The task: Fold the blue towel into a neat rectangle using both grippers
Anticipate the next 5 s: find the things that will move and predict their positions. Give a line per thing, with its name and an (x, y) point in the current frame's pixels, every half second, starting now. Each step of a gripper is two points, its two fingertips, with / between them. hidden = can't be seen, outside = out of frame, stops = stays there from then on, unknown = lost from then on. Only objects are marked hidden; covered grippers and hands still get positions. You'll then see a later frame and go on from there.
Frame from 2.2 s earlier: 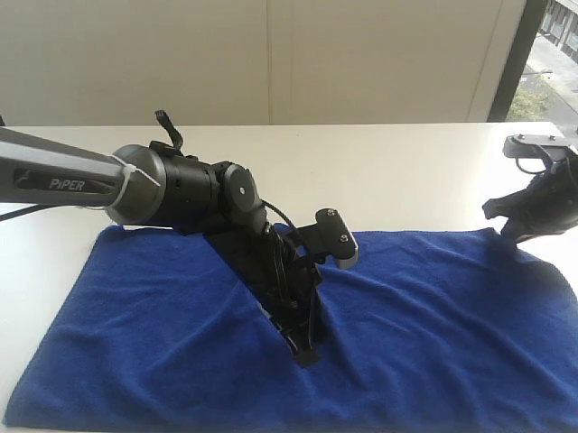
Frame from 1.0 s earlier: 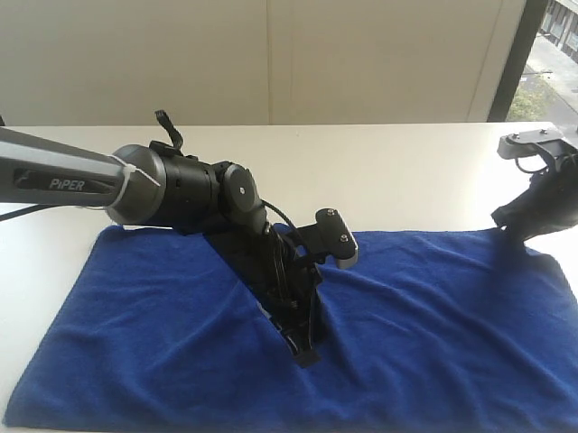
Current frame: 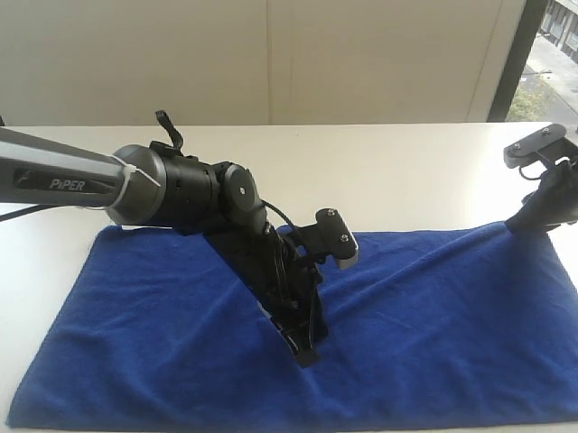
robot's left gripper: (331, 311)/(333, 314) (332, 307)/(334, 310) (238, 192)/(240, 194) (171, 223)/(173, 225) (168, 215)/(171, 217) (158, 215)/(161, 217) (128, 247)/(131, 249) (91, 321)/(94, 322) (68, 374)/(71, 375) (39, 390)/(43, 391) (42, 370)/(45, 371)
robot's right gripper: (522, 228)/(543, 217) (536, 189)/(560, 179) (487, 245)/(487, 245) (529, 368)/(530, 368) (539, 387)/(539, 387) (560, 385)/(560, 385) (541, 228)/(541, 228) (524, 228)/(524, 228) (520, 233)/(520, 232) (519, 232)/(520, 232) (514, 229)/(515, 229)

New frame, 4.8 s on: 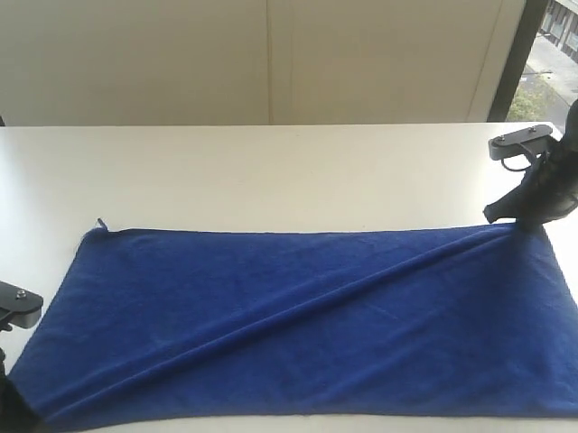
robot's left gripper: (28, 395)/(32, 396) (72, 238)/(75, 238) (145, 215)/(147, 216) (126, 212)/(128, 214) (116, 219)/(119, 220) (113, 215)/(115, 217) (110, 215)/(112, 216) (110, 215)/(112, 216) (110, 215)/(112, 216) (110, 215)/(112, 216) (105, 193)/(107, 194)
robot's right gripper: (519, 231)/(519, 231) (526, 189)/(526, 188) (566, 297)/(566, 297) (569, 363)/(569, 363) (568, 391)/(569, 391) outside outside outside outside outside outside

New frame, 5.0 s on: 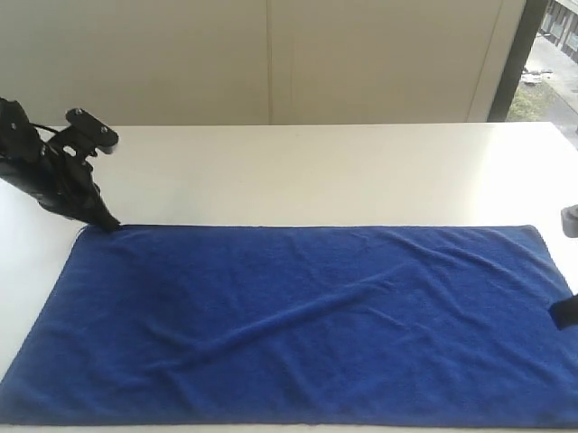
blue towel: (301, 329) (301, 329) (301, 328) (305, 325) (309, 321) (311, 319) (311, 319) (311, 319) (311, 319) (311, 319) (305, 320)
robot's left gripper: (105, 193)/(107, 194) (45, 93)/(49, 94) outside outside outside outside outside stops
robot's right gripper: outside (545, 279)/(545, 279) (533, 294)/(533, 294) (546, 282)/(547, 282) (546, 271)/(546, 271) (546, 242)/(547, 242) (575, 249)/(575, 249) (565, 275)/outside (554, 282)/outside (552, 288)/(573, 285) (559, 286)/(560, 285)

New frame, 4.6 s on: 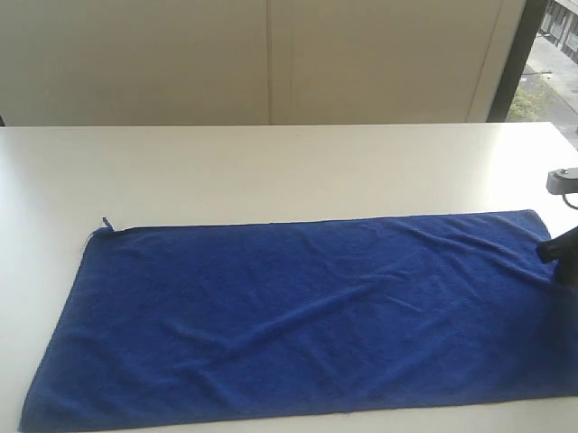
blue towel: (311, 319) (304, 320) (297, 321) (279, 323) (241, 324) (222, 325) (206, 326) (191, 327) (202, 328) (220, 329) (258, 330)
robot's right gripper: (553, 287)/(569, 286) (559, 286)/(560, 286) (508, 270)/(510, 270) (414, 253)/(415, 253) (306, 227)/(307, 226) (189, 228)/(190, 227) (96, 226)/(98, 225) (85, 238)/(129, 213) (266, 242)/(267, 241) (299, 300)/(300, 300) (416, 317)/(416, 317)

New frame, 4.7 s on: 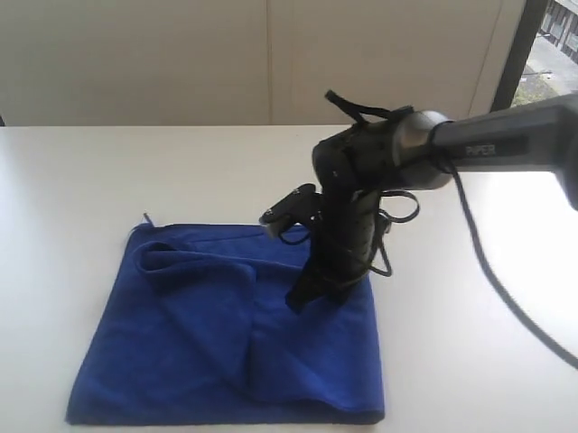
blue towel: (236, 329) (277, 330) (318, 331) (349, 331) (349, 331) (349, 331) (342, 330) (332, 329) (321, 328) stops
robot's left gripper: outside outside (51, 221)/(54, 223) (201, 224)/(202, 226) (311, 228)/(312, 231) (332, 230)/(340, 264) (294, 242)/(298, 270) (264, 261)/(264, 265) (265, 245)/(262, 280) (306, 223)/(307, 262) (308, 222)/(311, 254)
robot's right gripper: (338, 307)/(338, 307) (445, 312)/(445, 312) (433, 284)/(433, 284) (429, 285)/(430, 285) (428, 260)/(428, 260) (413, 274)/(413, 274) (412, 271)/(412, 271) (411, 271)/(412, 271) (389, 272)/(390, 272) (387, 292)/(387, 292) (387, 292)/(387, 292)

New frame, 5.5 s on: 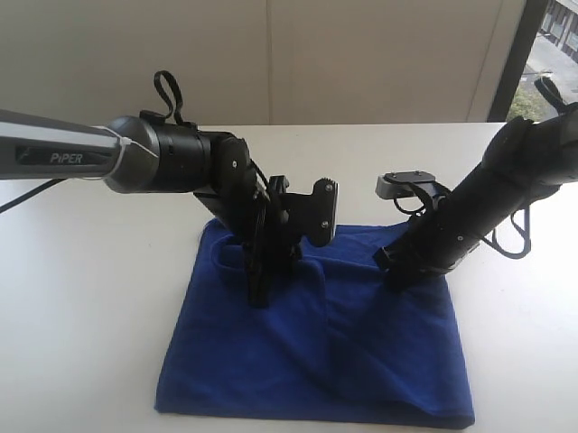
robot's left gripper: (308, 236)/(309, 255) (304, 240)/(304, 244) (252, 289)/(250, 293) (227, 312)/(225, 316) (221, 314)/(219, 318) (202, 334)/(198, 342) (196, 302)/(181, 351) (206, 280)/(206, 314) (201, 362)/(201, 366) (183, 352)/(182, 356) (189, 334)/(181, 365)

